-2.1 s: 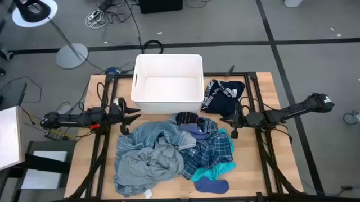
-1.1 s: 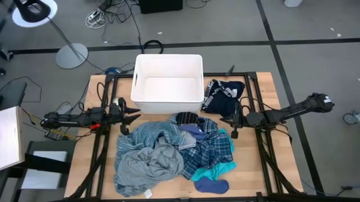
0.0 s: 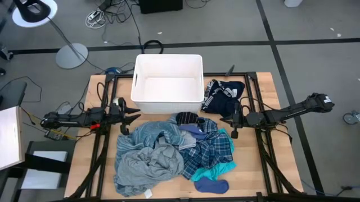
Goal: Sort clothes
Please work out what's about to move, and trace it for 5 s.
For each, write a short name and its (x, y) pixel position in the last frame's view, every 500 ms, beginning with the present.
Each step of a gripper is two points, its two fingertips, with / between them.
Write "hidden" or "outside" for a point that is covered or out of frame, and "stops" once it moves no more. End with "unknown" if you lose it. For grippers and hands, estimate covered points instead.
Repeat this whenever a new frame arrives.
robot's right gripper: (220, 119)/(220, 119) (220, 119)/(220, 119) (220, 119)/(220, 119) (220, 119)/(220, 119) (220, 119)/(220, 119) (219, 120)/(219, 120) (218, 120)/(218, 120) (218, 120)/(218, 120) (207, 127)/(207, 123) (200, 135)/(200, 129) (195, 129)/(195, 128)

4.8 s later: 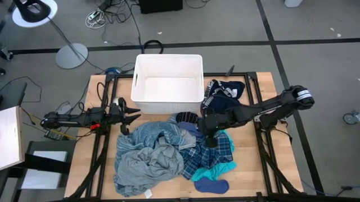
purple-blue sock: (193, 131) (192, 130) (191, 130) (183, 120) (179, 97) (179, 77) (179, 87) (180, 97) (181, 100) stops
robot's right gripper: (197, 130)/(197, 130) (195, 128)/(196, 126) (194, 137)/(195, 131) (191, 131)/(191, 130) (181, 91)/(181, 90) (177, 84)/(178, 80) (175, 85)/(178, 79) (201, 104)/(203, 98) (199, 124)/(199, 116) (191, 140)/(191, 134) (189, 145)/(189, 138)

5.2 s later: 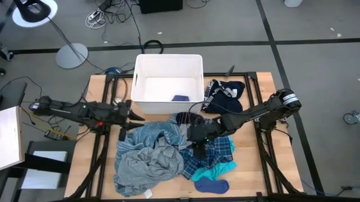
light gray sock: (186, 136) (186, 136) (184, 133) (182, 130) (176, 105) (175, 77) (178, 87) (181, 94) stops
robot's left gripper: (145, 121)/(145, 126) (146, 129)/(146, 134) (148, 132)/(148, 137) (148, 132)/(148, 137) (148, 132)/(148, 136) (148, 133)/(149, 137) stops
robot's right gripper: (187, 148)/(187, 141) (191, 146)/(191, 140) (191, 141)/(191, 141) (182, 127)/(182, 127) (173, 80)/(173, 80) (180, 56)/(180, 55) (186, 76)/(189, 73) (204, 116)/(207, 110) (212, 152)/(214, 146) (206, 150)/(207, 144) (202, 145)/(204, 140)

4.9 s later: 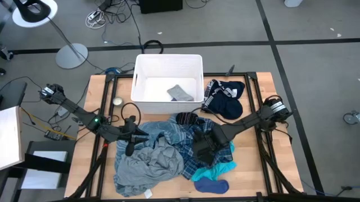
blue plaid shirt: (204, 146) (202, 145) (198, 138) (194, 124) (189, 111) (192, 114) stops
robot's right gripper: (204, 145)/(206, 140) (198, 142)/(198, 141) (191, 110)/(191, 110) (187, 53)/(187, 53) (165, 38)/(165, 38) (168, 60)/(168, 60) (176, 69)/(179, 66) (201, 93)/(203, 88) (217, 127)/(220, 122) (223, 138)/(227, 133) (203, 137)/(209, 129)

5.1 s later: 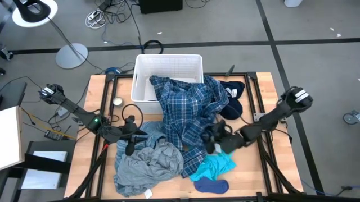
blue plaid shirt: (190, 116) (185, 112) (181, 103) (176, 97) (172, 100) (175, 110) stops
robot's right gripper: (198, 134)/(203, 126) (177, 120)/(177, 119) (168, 74)/(168, 74) (158, 26)/(159, 25) (156, 59)/(156, 59) (167, 85)/(168, 84) (170, 91)/(174, 86) (179, 80)/(184, 74) (196, 108)/(201, 99) (190, 142)/(195, 135) (177, 137)/(180, 132)

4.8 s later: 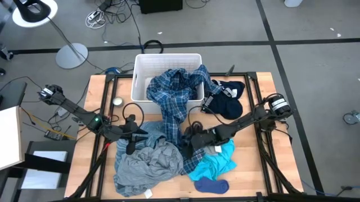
blue plaid shirt: (177, 109) (177, 107) (175, 99) (178, 75) (178, 80) stops
robot's right gripper: (178, 144)/(181, 137) (171, 131)/(171, 131) (157, 88)/(157, 88) (173, 19)/(173, 19) (167, 67)/(167, 67) (170, 85)/(172, 83) (187, 70)/(190, 65) (215, 89)/(219, 86) (213, 102)/(216, 99) (212, 95)/(215, 92) (206, 85)/(206, 85)

